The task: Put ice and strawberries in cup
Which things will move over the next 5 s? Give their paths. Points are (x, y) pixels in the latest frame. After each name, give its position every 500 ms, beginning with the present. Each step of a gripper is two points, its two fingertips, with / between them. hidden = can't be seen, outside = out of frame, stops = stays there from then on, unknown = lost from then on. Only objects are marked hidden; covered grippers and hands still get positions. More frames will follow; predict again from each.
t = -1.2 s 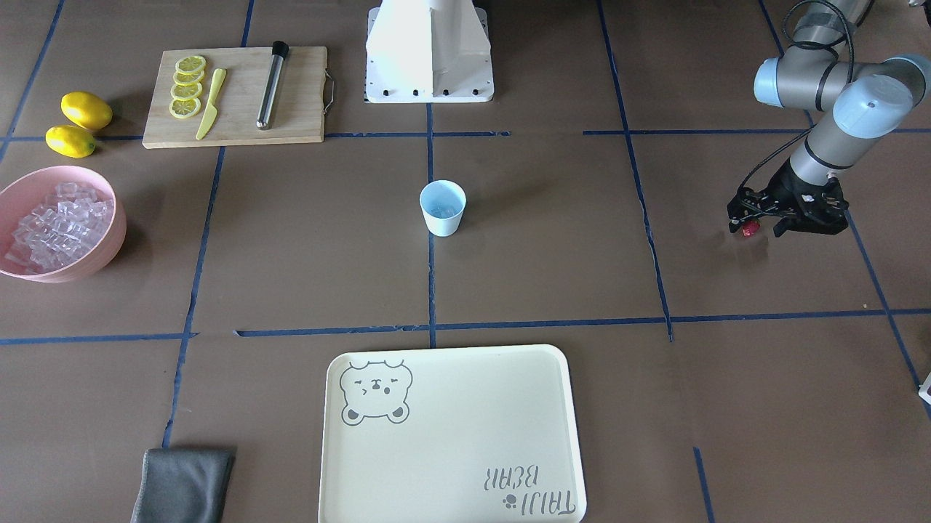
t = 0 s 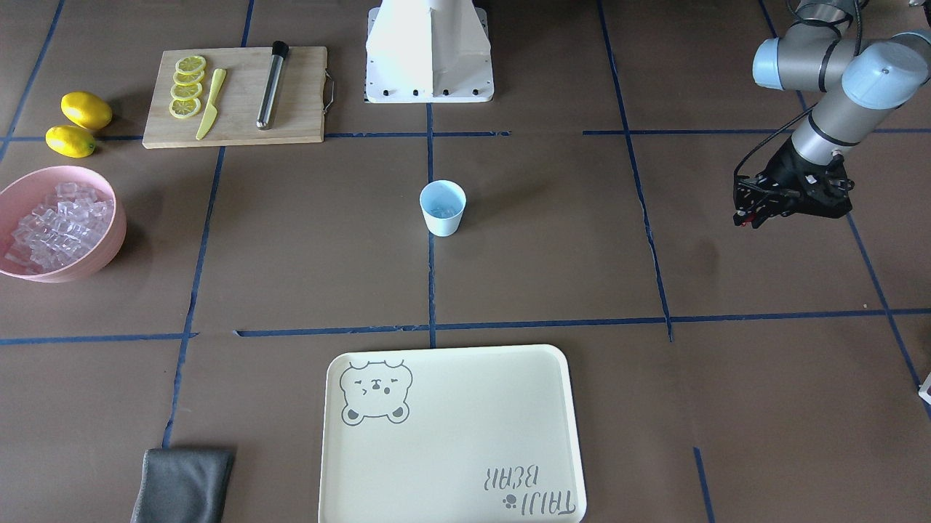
red strawberry: (754, 221) (721, 177) (688, 133) (618, 125) (514, 151) (483, 169) (463, 187) (444, 205) stops
robot's left gripper: (750, 216)/(735, 213) (748, 152)/(730, 149) (692, 120)/(673, 117) (582, 137)/(564, 137) (512, 161)/(494, 161) (470, 186)/(454, 186) (457, 187)/(440, 187) (466, 182)/(418, 184) (475, 181)/(421, 181) (561, 178)/(504, 172) (711, 196)/(647, 182)

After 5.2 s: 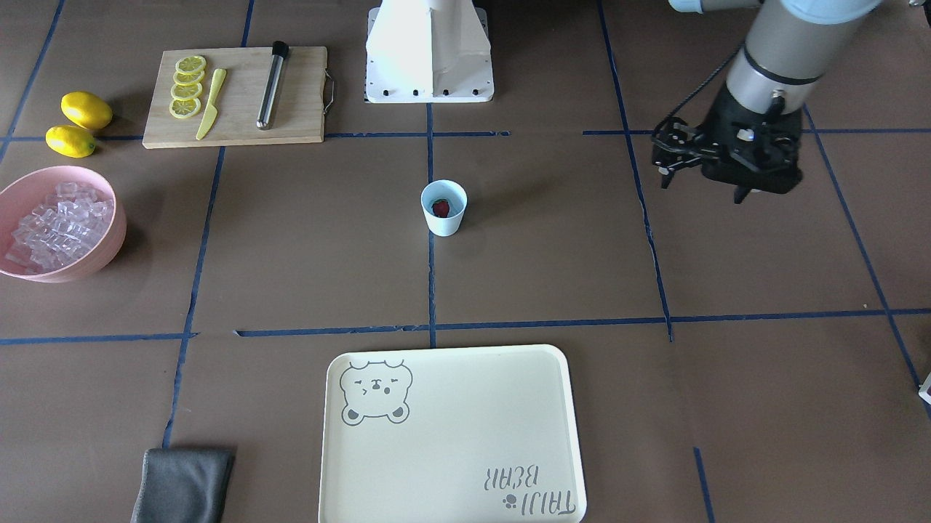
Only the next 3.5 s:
robot's left gripper: (792, 202)/(724, 186) outside/(881, 186) outside outside outside stops

